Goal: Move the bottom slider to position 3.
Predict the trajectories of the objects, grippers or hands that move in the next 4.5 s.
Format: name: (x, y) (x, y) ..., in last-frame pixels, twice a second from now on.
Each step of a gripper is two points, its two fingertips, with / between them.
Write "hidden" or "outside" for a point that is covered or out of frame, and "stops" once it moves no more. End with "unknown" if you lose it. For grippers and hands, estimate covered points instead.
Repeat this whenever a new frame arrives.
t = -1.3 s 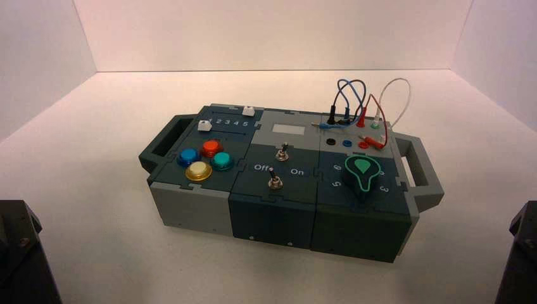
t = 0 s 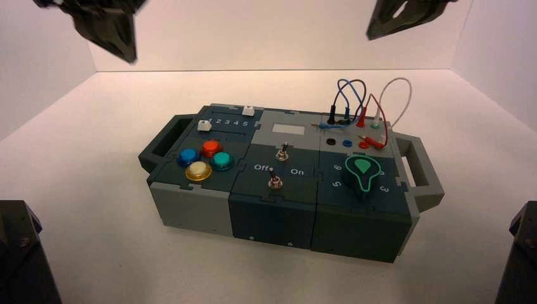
white slider knob: (205, 126) (205, 126) (205, 126) (205, 126) (205, 126) (205, 126) (207, 126) (212, 126) (215, 127) (218, 127)
robot's left gripper: (125, 54)/(125, 54) (159, 100)/(159, 100) (172, 112)/(172, 112) (189, 113)/(189, 113) (194, 121)/(194, 121) (197, 122)/(197, 122) (202, 123)/(202, 123) (206, 125)/(206, 125) (209, 127)/(209, 127) (210, 128)/(210, 128)
robot's right gripper: (382, 30)/(382, 30) (356, 49)/(357, 49) (354, 49)/(354, 49) (353, 48)/(353, 48) (354, 43)/(355, 43) stops

